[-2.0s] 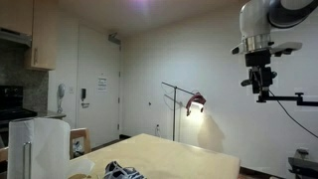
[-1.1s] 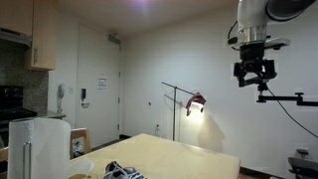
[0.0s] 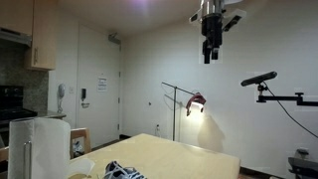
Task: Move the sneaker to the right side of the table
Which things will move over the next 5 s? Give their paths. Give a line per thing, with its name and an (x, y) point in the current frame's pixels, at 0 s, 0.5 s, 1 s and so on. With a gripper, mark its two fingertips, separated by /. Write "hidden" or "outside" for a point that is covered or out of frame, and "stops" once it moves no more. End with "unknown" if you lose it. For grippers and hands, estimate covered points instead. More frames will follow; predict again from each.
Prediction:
gripper: (206, 64)/(214, 60) (205, 67)/(212, 64) (197, 70)/(209, 70) (187, 73)/(201, 73) (179, 74)/(186, 75) (178, 85)/(181, 87) (182, 93)/(184, 94) (177, 100)/(183, 103) (166, 112)/(174, 116) (154, 115)/(167, 116) (144, 113)/(159, 113)

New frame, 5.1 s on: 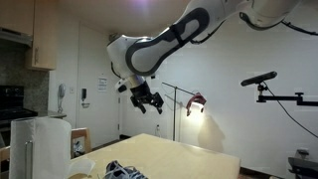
gripper: (145, 113)/(160, 113) (131, 124)/(148, 124) (111, 133)/(131, 135) (118, 139)/(137, 142) (114, 152)/(134, 153) (114, 158)/(134, 158) (112, 163)/(132, 163) (108, 164)/(129, 165) (102, 158)/(122, 160) (107, 161)/(126, 163) (99, 160)/(120, 163)

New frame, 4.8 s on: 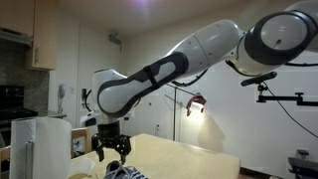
blue-gray sneaker: (125, 174) (125, 174) (126, 174) (131, 175) (142, 172) (148, 169) (146, 168) (143, 168) (141, 168) (139, 168) (138, 168)
white paper towel sheet: hidden hidden hidden hidden hidden (144, 177) (143, 177) (141, 177) (139, 177) stops
gripper: (102, 160)/(123, 163) (99, 163)/(119, 166) (100, 172)/(121, 175) (106, 171)/(115, 173) (119, 165)/(121, 165) (127, 159)/(129, 160) (130, 155)/(131, 155) (126, 150)/(132, 155) (117, 149)/(124, 156) (113, 150)/(120, 157) (104, 141)/(116, 151)

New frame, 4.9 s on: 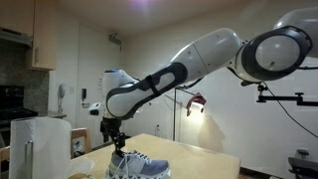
blue-gray sneaker: (138, 168) (138, 168) (138, 167) (141, 167) (146, 165) (152, 164) (158, 162) (163, 161) stops
white paper towel sheet: (138, 177) (138, 177) (138, 177) (141, 177) (146, 175) (152, 173) (158, 171) (164, 169) stops
gripper: (107, 142)/(117, 152) (100, 147)/(112, 156) (113, 167)/(118, 169) (124, 168)/(124, 168) (128, 166)/(128, 166) (138, 163)/(138, 163) (145, 162)/(146, 162) (152, 160)/(152, 160) stops

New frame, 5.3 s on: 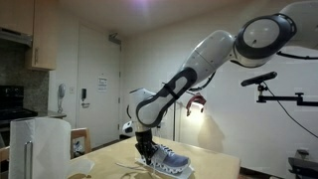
blue-gray sneaker: (165, 160) (162, 158) (161, 158) (161, 158) (161, 158) (162, 156) (163, 153) (164, 150) (165, 147) (165, 145) (165, 144)
white paper towel sheet: (165, 168) (161, 167) (160, 167) (160, 167) (160, 167) (162, 164) (163, 162) (164, 158) (165, 154) (165, 152) (164, 151)
gripper: (149, 163)/(149, 163) (147, 171)/(147, 171) (145, 169)/(153, 172) (140, 166)/(155, 173) (140, 162)/(155, 169) (159, 164)/(164, 166) (164, 164)/(165, 164) (166, 159)/(166, 159) (168, 156)/(168, 156) (169, 153)/(169, 153) (169, 151)/(170, 151)

